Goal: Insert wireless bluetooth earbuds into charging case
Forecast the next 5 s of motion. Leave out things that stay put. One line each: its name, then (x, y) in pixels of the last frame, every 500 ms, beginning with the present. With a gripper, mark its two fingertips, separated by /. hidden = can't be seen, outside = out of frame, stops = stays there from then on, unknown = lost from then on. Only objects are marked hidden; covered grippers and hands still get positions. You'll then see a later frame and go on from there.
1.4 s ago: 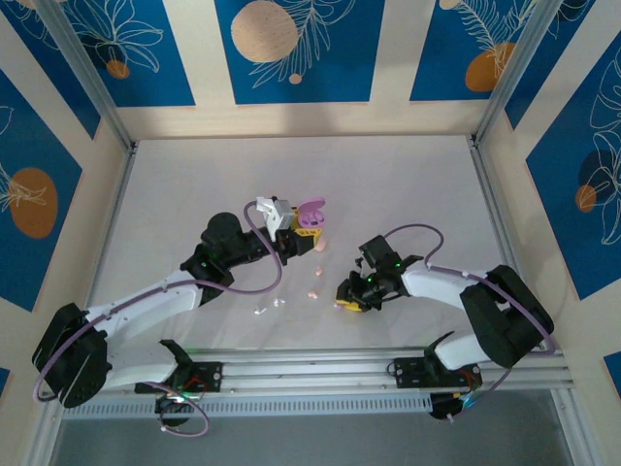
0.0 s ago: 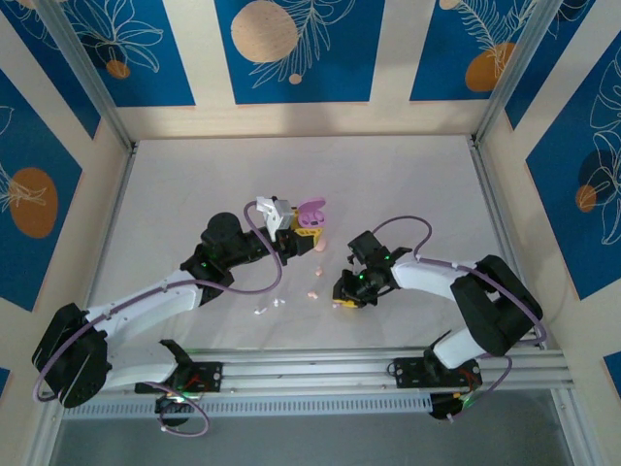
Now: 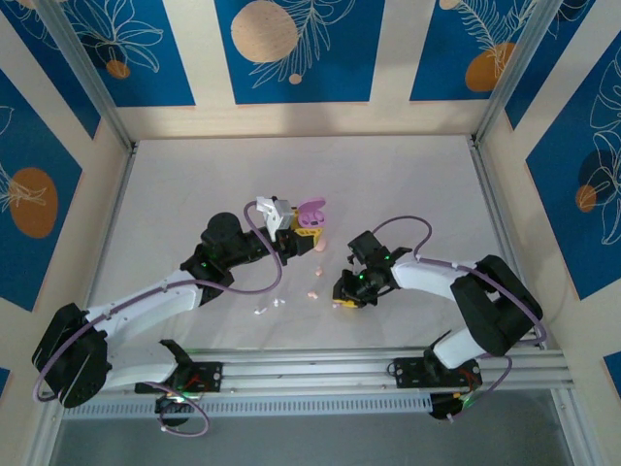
purple charging case: (310, 214) (314, 217) (317, 221) (322, 227) (329, 234) stops
purple earbud: (336, 305) (340, 288) (344, 271) (345, 254) (341, 244) (337, 244) hidden hidden hidden hidden (339, 236)
robot's left gripper: (316, 215)/(322, 226) (316, 215)/(322, 226) (316, 216)/(322, 226) (326, 230)/(332, 240) (332, 235)/(338, 245) (334, 238)/(339, 248) (335, 238)/(341, 249) (335, 239)/(341, 250) (335, 239)/(341, 249) (335, 238)/(341, 249) (336, 233)/(342, 245)
robot's right gripper: (340, 293)/(347, 296) (340, 294)/(346, 296) (345, 281)/(350, 283) (357, 240)/(362, 242) (354, 231)/(359, 233) (344, 228)/(349, 230) (337, 228)/(343, 229) (335, 228)/(342, 229) (334, 229)/(343, 230) (334, 228)/(344, 230) (361, 210)/(372, 214)

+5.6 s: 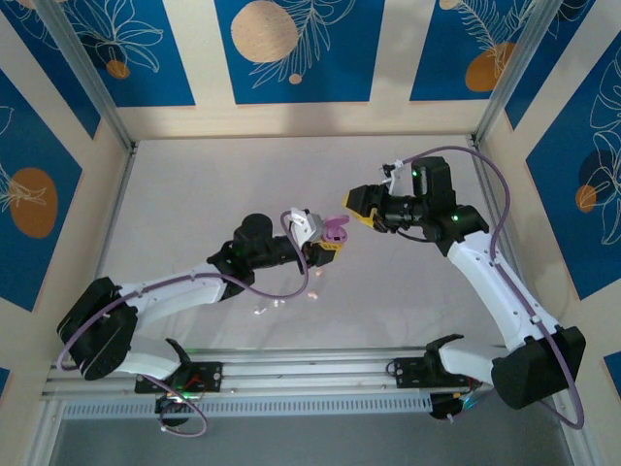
purple charging case: (335, 230) (335, 232) (335, 231) (339, 228) (341, 227) (341, 226) (355, 226) (355, 224) (352, 223) (352, 224) hidden
robot's left gripper: (338, 231)/(343, 242) (338, 229)/(344, 241) (338, 227)/(344, 238) (343, 225)/(348, 236) (345, 223)/(350, 234) (344, 222)/(352, 240) (330, 214)/(344, 237) (290, 204)/(315, 224) (271, 204)/(300, 223) (272, 206)/(301, 225) (258, 205)/(291, 220)
robot's right gripper: (350, 195)/(361, 205) (344, 202)/(355, 211) (342, 209)/(353, 218) (339, 215)/(343, 223) (337, 216)/(339, 223) (340, 217)/(342, 222) (359, 212)/(361, 217) (357, 225)/(361, 231) (355, 216)/(361, 223) (366, 218)/(379, 229) (335, 211)/(352, 211)

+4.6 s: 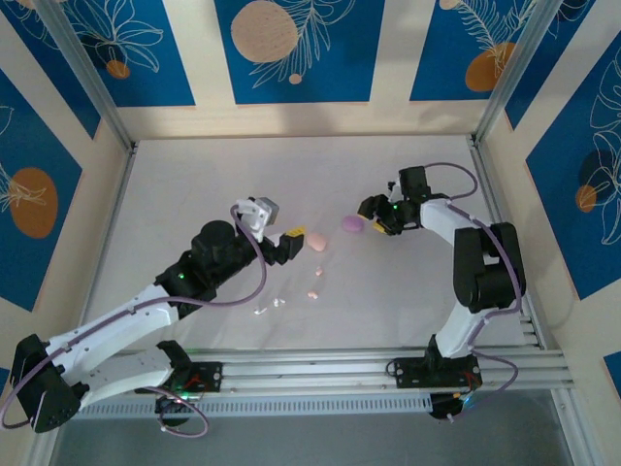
pink charging case: (316, 242) (316, 242) hidden hidden hidden hidden hidden (344, 228) (344, 228) (344, 226) (341, 220)
robot's left gripper: (271, 206)/(300, 224) (245, 207)/(279, 218) (231, 211)/(265, 216) (229, 213)/(264, 217) (229, 214)/(263, 217) (245, 206)/(274, 210) (312, 205)/(328, 215) (329, 217)/(343, 226) (342, 220)/(347, 223) (337, 215)/(342, 215) (335, 209)/(339, 208)
robot's right gripper: (367, 212)/(381, 222) (324, 222)/(341, 218) (317, 234)/(336, 222) (316, 242)/(332, 229) (319, 241)/(328, 234) (326, 222)/(336, 214) (341, 226)/(350, 215) (343, 226)/(352, 215) (344, 224)/(355, 213) (347, 231)/(364, 214) (345, 221)/(359, 203)

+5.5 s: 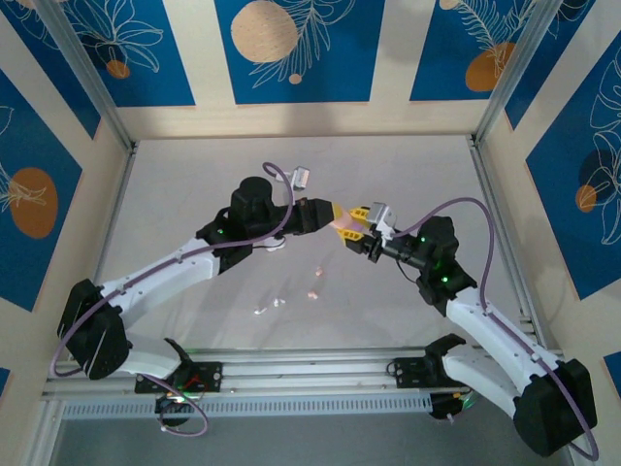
pink charging case: (341, 219) (334, 227) (332, 233) stops
robot's left gripper: (335, 210)/(339, 208) (320, 214)/(331, 226) (322, 225)/(328, 246) (327, 228)/(331, 244) (329, 230)/(332, 243) (330, 231)/(333, 244) (330, 232)/(332, 243) (331, 233)/(333, 244) (330, 234)/(332, 244) (329, 232)/(332, 242) (331, 238)/(333, 249)
robot's right gripper: (347, 215)/(356, 204) (338, 225)/(342, 213) (336, 231)/(337, 220) (334, 233)/(336, 221) (334, 232)/(336, 220) (335, 232)/(337, 220) (335, 232)/(337, 220) (335, 234)/(338, 219) (336, 232)/(340, 217) (337, 227)/(343, 212) (341, 216)/(347, 205)

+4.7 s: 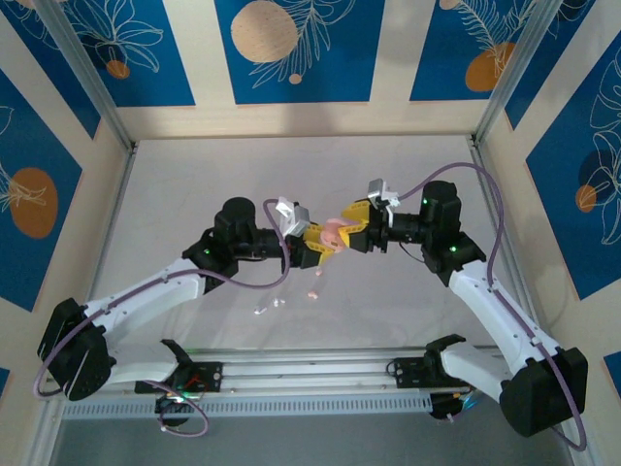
pink charging case: (334, 234) (334, 237) (334, 239) (334, 238) (333, 237) (332, 234) (326, 228) (313, 216) (299, 205) (288, 201) (280, 199)
robot's left gripper: (331, 237)/(333, 247) (331, 238)/(333, 249) (332, 241)/(333, 252) (332, 237)/(334, 253) (332, 234)/(336, 255) (334, 236)/(337, 249) (334, 237)/(337, 247) (324, 226)/(329, 235) (295, 205)/(303, 214) (282, 201)/(291, 210) (278, 200)/(288, 209)
robot's right gripper: (340, 219)/(347, 204) (340, 216)/(342, 209) (339, 222)/(341, 215) (338, 222)/(339, 218) (336, 218)/(338, 215) (338, 217)/(339, 213) (337, 217)/(341, 208) (357, 191)/(371, 179) (362, 219)/(373, 224) (318, 265)/(330, 266) (320, 266)/(332, 266)

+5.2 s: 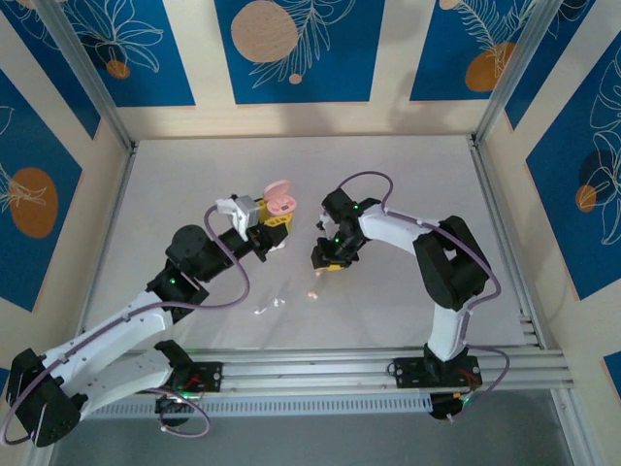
pink charging case: (279, 199) (279, 199) (279, 199) (279, 199) (278, 199) (277, 199) (277, 199) (277, 200) (277, 202) (277, 205) (290, 211)
pink earbud: (318, 272) (318, 272) hidden hidden (327, 269) (327, 269) (327, 269) (326, 264) (322, 241) (321, 231) (328, 223)
robot's left gripper: (279, 201)/(288, 209) (279, 202)/(288, 210) (279, 202)/(288, 210) (278, 201)/(287, 210) (278, 202)/(287, 210) (275, 202)/(285, 210) (276, 202)/(285, 211) (276, 202)/(285, 211) (275, 206)/(284, 214) (275, 207)/(285, 215) (290, 215)/(298, 224)
robot's right gripper: (323, 263)/(334, 263) (322, 263)/(333, 262) (332, 267)/(342, 264) (337, 257)/(348, 255) (327, 255)/(339, 253) (328, 261)/(339, 258) (329, 261)/(336, 258) (329, 261)/(335, 259) (322, 231)/(326, 233) (318, 221)/(319, 223) (325, 212)/(326, 215)

